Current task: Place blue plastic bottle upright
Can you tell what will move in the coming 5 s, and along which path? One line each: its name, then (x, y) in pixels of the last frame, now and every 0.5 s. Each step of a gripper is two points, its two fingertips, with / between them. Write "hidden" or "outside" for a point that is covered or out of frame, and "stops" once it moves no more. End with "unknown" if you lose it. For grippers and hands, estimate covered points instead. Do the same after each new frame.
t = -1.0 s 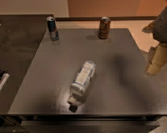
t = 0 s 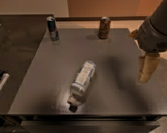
clear plastic bottle with blue label: (82, 81) (82, 81) (82, 81) (82, 81) (82, 81) (82, 81) (82, 82) (82, 81) (80, 76) (81, 67) (82, 59)
robot gripper: (127, 36)/(140, 83) (109, 42)/(131, 88) (90, 50)/(123, 90) (77, 59)/(116, 94) (67, 69)/(112, 97) (64, 77)/(106, 99) (67, 84)/(96, 97) (68, 86)/(88, 95) (65, 79)/(84, 91) (65, 68)/(80, 82) (68, 55)/(78, 72)

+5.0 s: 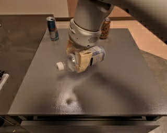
clear plastic bottle with blue label: (82, 59) (83, 54) (82, 51) (83, 49) (85, 46) (88, 48) (90, 51) (90, 51) (89, 52) (92, 51) (95, 52)
robot gripper: (68, 55)/(78, 72) (69, 48)/(75, 63) (70, 42)/(72, 58) (74, 38)/(72, 53) (79, 33)/(74, 49) (84, 36)/(77, 48) (88, 38)/(81, 49) (89, 39)/(83, 50) (90, 40)/(84, 52) (91, 39)/(87, 54) (92, 34)/(93, 64)

